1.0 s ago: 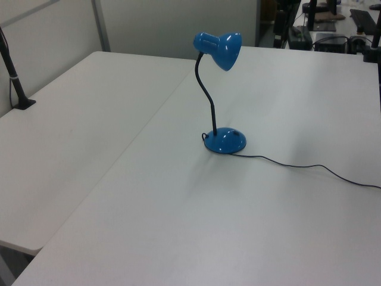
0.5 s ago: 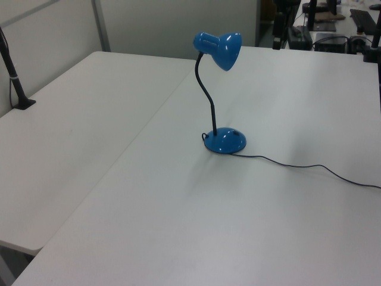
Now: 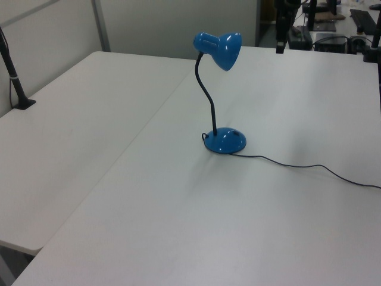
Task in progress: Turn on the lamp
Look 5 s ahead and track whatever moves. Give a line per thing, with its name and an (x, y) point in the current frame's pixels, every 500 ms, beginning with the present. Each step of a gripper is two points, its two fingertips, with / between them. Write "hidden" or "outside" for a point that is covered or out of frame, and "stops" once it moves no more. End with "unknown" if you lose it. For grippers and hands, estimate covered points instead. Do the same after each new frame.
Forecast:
gripper: (283, 43)/(278, 53) (277, 63)/(279, 75) (267, 89)/(266, 93) (248, 115)/(248, 115) (239, 124)/(239, 124) (237, 130)/(237, 130) (236, 132)/(236, 132) stops

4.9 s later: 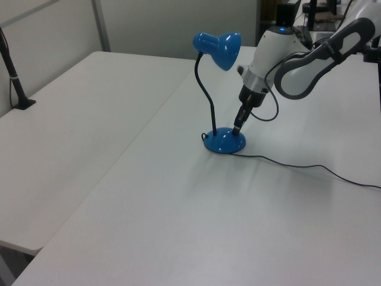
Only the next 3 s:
gripper: (235, 132)/(235, 132) (233, 132)/(232, 132) (229, 130)/(229, 130) (228, 127)/(227, 127) (255, 122)/(252, 127) (286, 92)/(281, 104) (291, 49)/(283, 60)

